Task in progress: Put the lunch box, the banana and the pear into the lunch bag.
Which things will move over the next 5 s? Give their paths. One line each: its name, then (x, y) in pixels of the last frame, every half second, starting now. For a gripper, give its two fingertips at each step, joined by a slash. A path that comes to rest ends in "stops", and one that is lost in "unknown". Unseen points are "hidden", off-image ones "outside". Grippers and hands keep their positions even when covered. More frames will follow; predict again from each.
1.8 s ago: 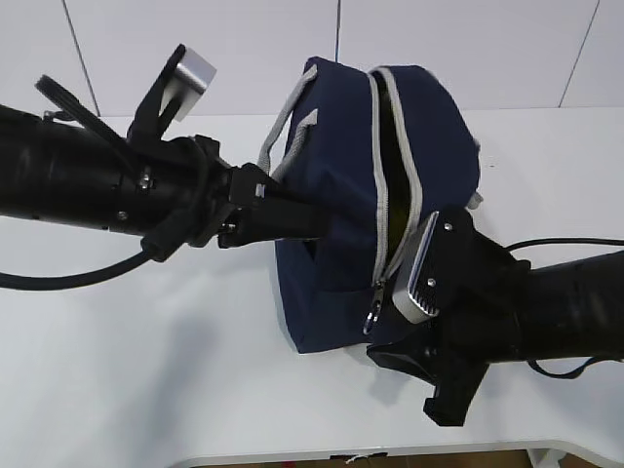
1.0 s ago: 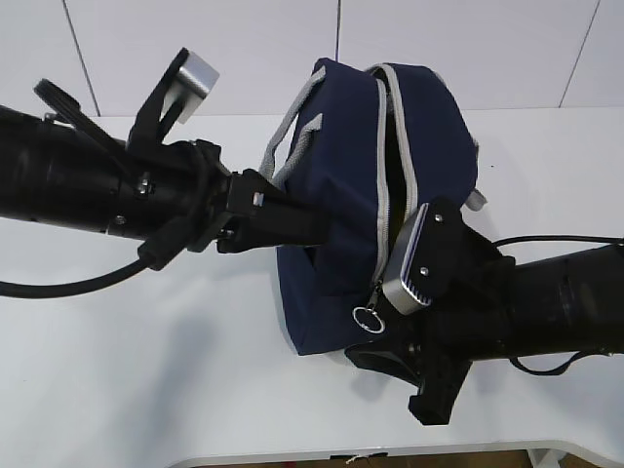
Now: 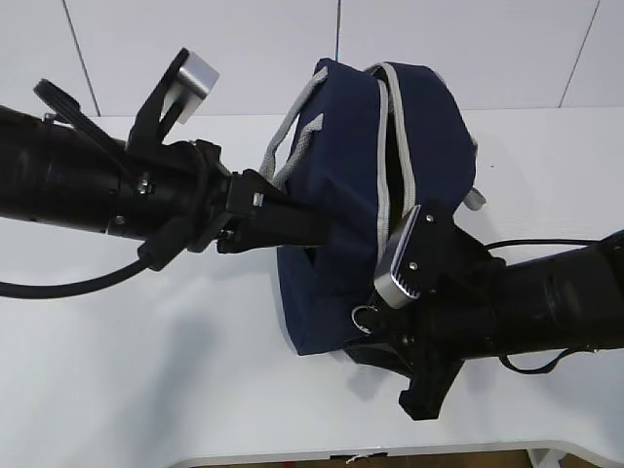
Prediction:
navy and white lunch bag: (371, 202) (371, 202) (371, 202) (371, 202) (370, 202) (367, 202) (364, 203) (363, 204) (361, 205) (358, 207) (356, 207)
robot's right gripper: (345, 354)/(354, 326) (346, 352)/(353, 329) (346, 351)/(354, 329) (354, 339)/(355, 337) (363, 327)/(364, 325) (372, 320)/(373, 319) (372, 330)/(373, 328) (380, 324)/(381, 322) (413, 288)/(413, 286) (407, 274)/(408, 272) (401, 252)/(402, 251)

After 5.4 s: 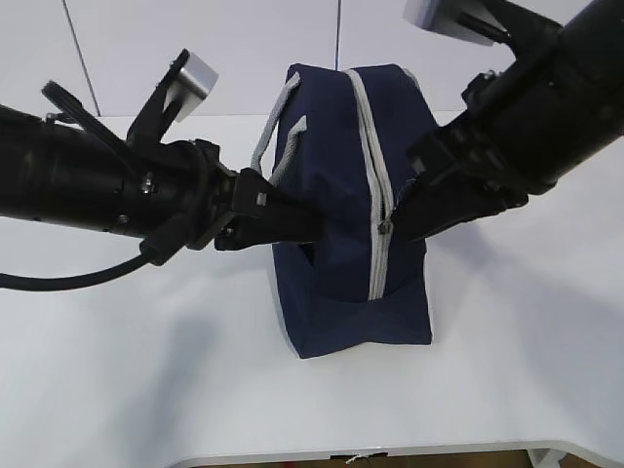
navy and white lunch bag: (355, 207) (354, 208) (353, 212) (351, 213) (349, 214) (349, 215) stops
robot's left gripper: (322, 228)/(322, 228) (321, 232)/(321, 232) (317, 240)/(317, 240) (314, 246)/(314, 246) (313, 248)/(313, 248) (313, 248)/(313, 248) (313, 248)/(313, 248) (313, 248)/(313, 248) (314, 249)/(314, 250) (308, 260)/(308, 260) (300, 260)/(300, 260)
robot's right gripper: (396, 229)/(398, 229) (390, 195)/(392, 195) (359, 161)/(361, 161) (370, 131)/(372, 131) (353, 89)/(355, 89) (342, 58)/(343, 58) (335, 54)/(336, 54) (337, 61)/(339, 61) (342, 63)/(343, 63) (344, 64)/(345, 63) (353, 68)/(354, 68)

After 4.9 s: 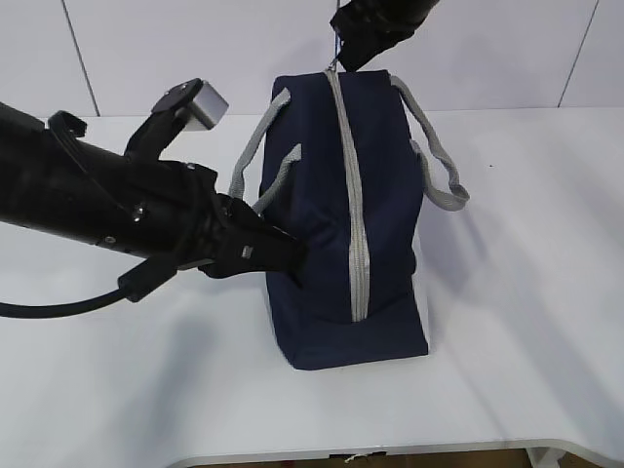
navy and white lunch bag: (343, 216) (350, 218) (339, 222) (320, 217) (308, 208) stops
robot's left gripper: (302, 261)/(302, 261) (279, 240)/(279, 240) (226, 192)/(226, 192) (193, 124)/(193, 124) (200, 130)/(200, 130) (199, 118)/(217, 135) (163, 85)/(202, 130) (227, 108)/(239, 180) (250, 138)/(258, 198) (253, 164)/(253, 167) (254, 167)/(254, 170)
robot's right gripper: (346, 64)/(348, 63) (391, 89)/(392, 89) (430, 129)/(431, 129) (435, 144)/(436, 143) (424, 166)/(425, 166) (424, 166)/(426, 166) (420, 146)/(422, 146) (421, 146)/(422, 146) (415, 145)/(417, 145) (448, 150)/(449, 150) (445, 150)/(446, 150)

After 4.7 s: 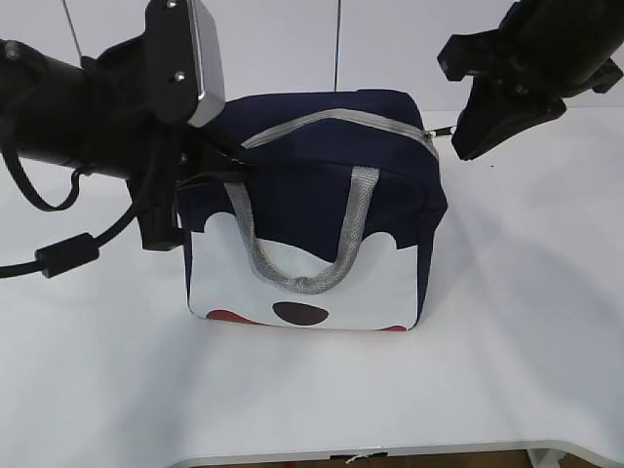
navy and white lunch bag: (311, 210) (311, 211) (310, 212) (310, 213) (310, 213) (309, 211) (307, 209) (304, 207) (294, 204) (289, 208) (287, 210)
robot's left gripper: (253, 164)/(253, 166) (255, 170)/(255, 173) (255, 171)/(255, 174) (255, 171)/(255, 174) (255, 172)/(256, 175) (255, 172)/(255, 175) (248, 169)/(249, 171) (246, 164)/(247, 167) (220, 152)/(220, 154) stops
robot's right gripper: (457, 150)/(459, 150) (432, 148)/(434, 148) (418, 148)/(420, 149) (416, 135)/(417, 136) (417, 133)/(419, 134) (434, 125)/(435, 126) (439, 126)/(441, 128) (440, 137)/(442, 138) (442, 140)/(443, 141) (459, 196)/(461, 197) (434, 240)/(436, 240)

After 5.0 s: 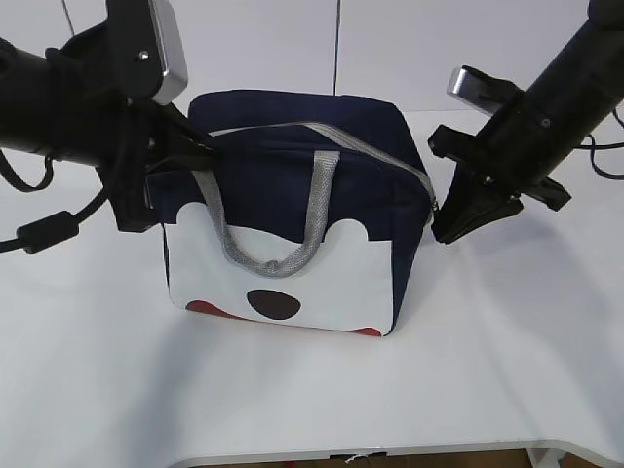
navy and white lunch bag: (288, 210) (286, 209) (286, 210) (284, 210) (279, 207) (276, 205) stops
robot's left gripper: (218, 151)/(218, 154) (216, 151)/(217, 153) (217, 152)/(217, 154) (212, 143)/(213, 145) (208, 134)/(209, 136) (210, 139)/(211, 141) (208, 126)/(217, 172) (174, 137)/(167, 196) (37, 99)/(33, 171) outside outside
robot's right gripper: (435, 237)/(437, 237) (417, 240)/(418, 240) (444, 256)/(444, 255) (441, 255)/(440, 253) (431, 253)/(430, 250) (436, 230)/(434, 208) (453, 194)/(454, 170) (472, 143)/(476, 117) (523, 120)/(527, 86) (598, 109)/(599, 57) outside

